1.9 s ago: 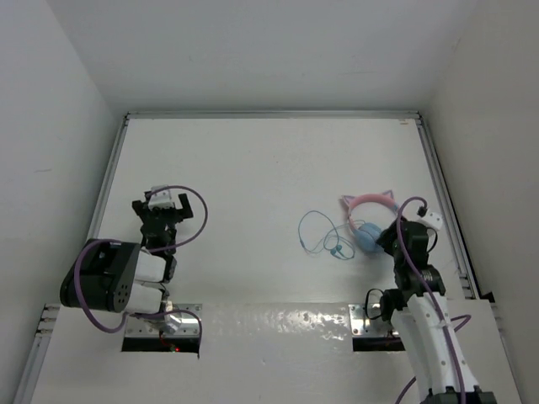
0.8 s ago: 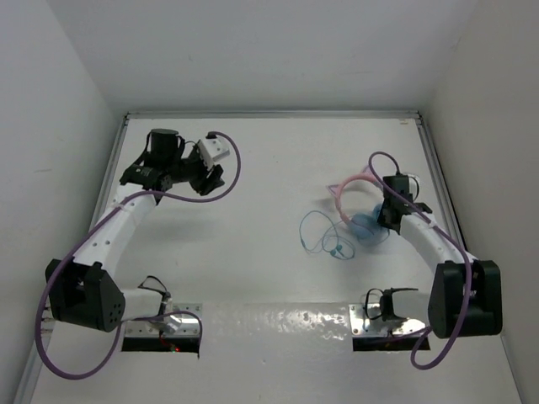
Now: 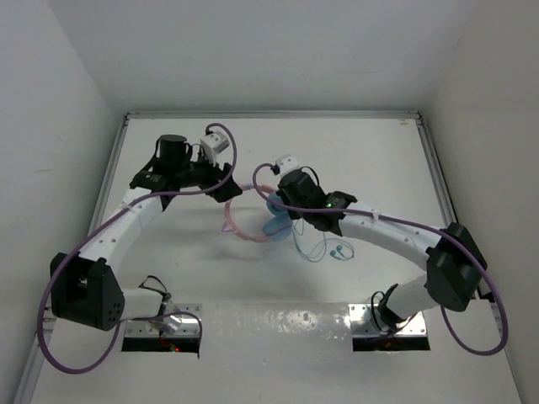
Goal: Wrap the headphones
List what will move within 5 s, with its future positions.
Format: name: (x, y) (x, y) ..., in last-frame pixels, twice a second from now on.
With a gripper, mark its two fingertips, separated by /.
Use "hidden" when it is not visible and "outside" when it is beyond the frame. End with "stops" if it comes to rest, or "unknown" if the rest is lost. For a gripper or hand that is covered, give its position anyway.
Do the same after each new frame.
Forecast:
pink and blue cat-ear headphones: (263, 215) (257, 209) (252, 205) (261, 154) (264, 132) (262, 145) (260, 172) (264, 194) (271, 204) (274, 204) (286, 177)
robot's left gripper: (228, 177)/(242, 191) (223, 197)/(227, 200) (224, 192)/(227, 192) (231, 135)/(234, 135) (232, 126)/(235, 126) (224, 124)/(227, 124) (217, 135)/(220, 137) (250, 165)/(252, 168) (258, 175)/(260, 177) (263, 175)/(264, 177) (272, 158)/(273, 160)
robot's right gripper: (291, 202)/(293, 201) (285, 197)/(287, 196) (271, 176)/(301, 159) (298, 219)/(320, 203) (276, 214)/(296, 196) (284, 210)/(284, 209) (306, 163)/(307, 163) (325, 118)/(325, 118) (333, 128)/(334, 127) (320, 138)/(321, 138) (296, 155)/(307, 152)

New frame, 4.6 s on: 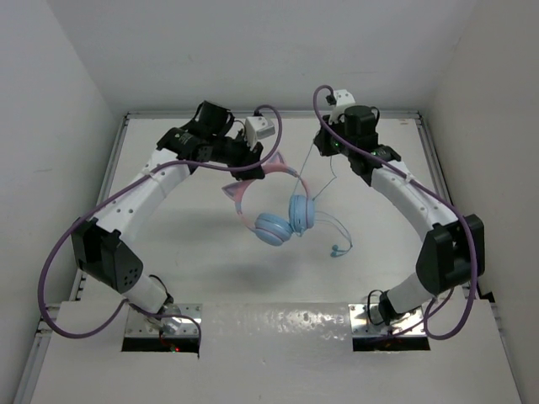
pink and blue cat-ear headphones: (275, 205) (290, 165) (294, 132) (291, 102) (286, 89) (278, 102) (272, 109) (273, 102) (275, 94) (272, 108) (274, 129)
robot's left gripper: (264, 174)/(265, 176) (275, 140)/(277, 142) (278, 107)/(280, 109) (260, 81)/(264, 82) (246, 81)/(250, 81) (235, 95)/(238, 96) (234, 100)/(237, 101) (234, 95)/(237, 96) (236, 85)/(239, 86) (235, 83)/(239, 84) (249, 115)/(252, 117)
robot's right gripper: (316, 139)/(316, 139) (290, 168)/(304, 165) (270, 185)/(284, 184) (274, 213)/(274, 213) (240, 221)/(241, 221) (233, 205)/(233, 204) (259, 190)/(259, 189) (270, 207)/(271, 206) (270, 224)/(271, 223) (267, 219)/(268, 218) (277, 162)/(278, 162)

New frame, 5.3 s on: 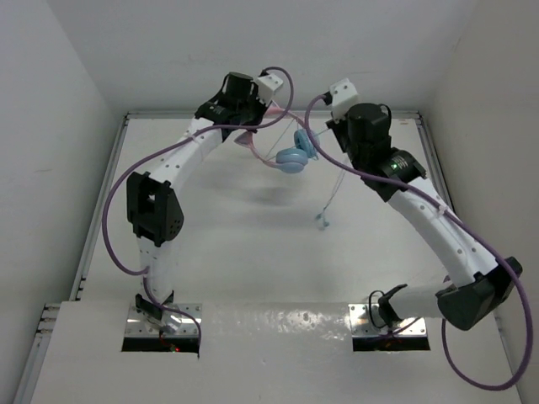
pink and blue cat-ear headphones: (281, 141) (302, 158) (304, 159) (306, 138) (309, 129) (312, 124) (315, 122) (316, 121) (317, 115) (323, 109) (326, 100)
robot's left gripper: (259, 119)/(262, 121) (285, 127)/(287, 130) (292, 130)/(293, 133) (290, 107)/(292, 110) (290, 100)/(293, 102) (292, 90)/(295, 93) (298, 85)/(301, 87) (295, 86)/(298, 88) (298, 84)/(301, 86) (303, 74)/(306, 76) (305, 66)/(308, 67)
robot's right gripper: (346, 124)/(347, 124) (359, 112)/(360, 112) (343, 117)/(343, 117) (321, 153)/(327, 152) (305, 155)/(312, 154) (288, 165)/(293, 165) (293, 150)/(307, 150) (307, 152)/(324, 150) (307, 158)/(325, 152) (314, 155)/(332, 151) (310, 168)/(311, 168)

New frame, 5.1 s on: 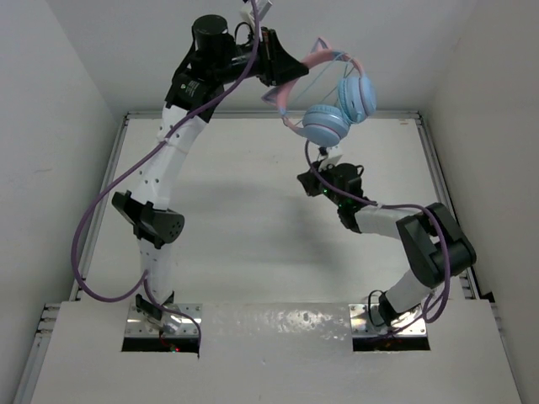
pink and blue cat-ear headphones: (327, 98) (315, 102) (299, 122) (286, 143) (284, 148) (286, 151) (288, 153) (293, 154) (293, 155) (291, 162) (298, 170)
robot's left gripper: (304, 67)/(307, 68) (287, 78)/(290, 77) (275, 103)/(279, 103) (260, 126)/(263, 127) (261, 125)/(264, 127) (268, 131)/(271, 133) (272, 133)/(275, 135) (281, 134)/(283, 136) (276, 132)/(279, 134) (271, 139)/(273, 141) (284, 144)/(285, 147)
robot's right gripper: (299, 176)/(299, 175) (264, 204)/(264, 204) (241, 206)/(241, 206) (244, 213)/(244, 213) (276, 187)/(277, 186) (249, 174)/(250, 174) (236, 166)/(236, 165) (234, 162)/(234, 162) (244, 151)/(244, 150) (288, 140)/(288, 140) (332, 145)/(332, 145)

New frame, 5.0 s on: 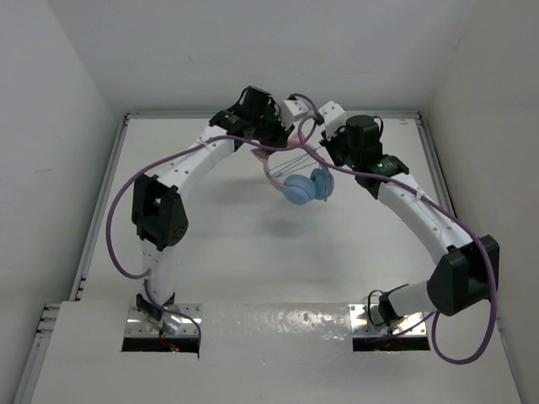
pink and blue cat-ear headphones: (298, 170) (293, 179) (287, 191) (288, 186) (289, 184) (291, 181) (289, 175) stops
robot's left gripper: (284, 144)/(286, 146) (282, 144)/(283, 148) (282, 157)/(284, 160) (280, 153)/(282, 156) (282, 152)/(284, 155) (283, 149)/(285, 151) (276, 141)/(278, 144) (269, 144)/(272, 147) (269, 143)/(272, 145) (270, 144)/(273, 146) (270, 147)/(273, 149)
robot's right gripper: (333, 144)/(333, 144) (322, 165)/(323, 165) (321, 166)/(324, 164) (325, 172)/(326, 171) (327, 170)/(327, 169) (314, 182)/(327, 175) (325, 210)/(345, 199) (330, 168)/(356, 162) (297, 173)/(326, 168) (298, 177)/(317, 174) (304, 179)/(317, 177)

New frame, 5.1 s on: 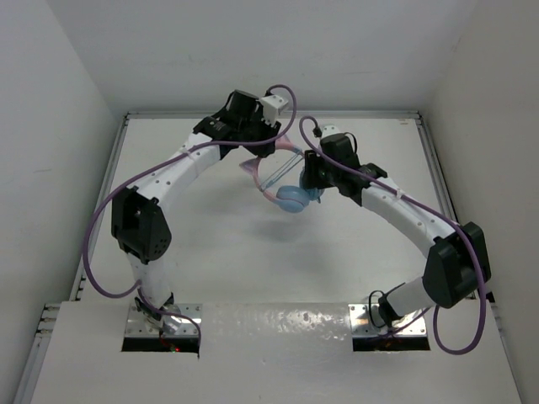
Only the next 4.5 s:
pink and blue cat-ear headphones: (286, 175) (282, 212) (272, 247) (267, 271) (266, 269) (265, 259) (264, 263) (270, 268) (277, 268) (274, 258)
robot's left gripper: (269, 146)/(275, 151) (253, 110)/(275, 121) (238, 106)/(261, 115) (239, 110)/(261, 119) (241, 115)/(262, 124) (241, 118)/(262, 127) (252, 131)/(256, 133) (262, 195)/(265, 199) (276, 221)/(277, 224) (275, 229)/(276, 232)
robot's right gripper: (305, 179)/(318, 177) (298, 200)/(310, 195) (279, 238)/(286, 229) (274, 257)/(279, 247) (274, 260)/(279, 249) (273, 239)/(279, 228) (269, 244)/(274, 231) (279, 247)/(283, 234) (286, 249)/(291, 236) (286, 239)/(292, 227)

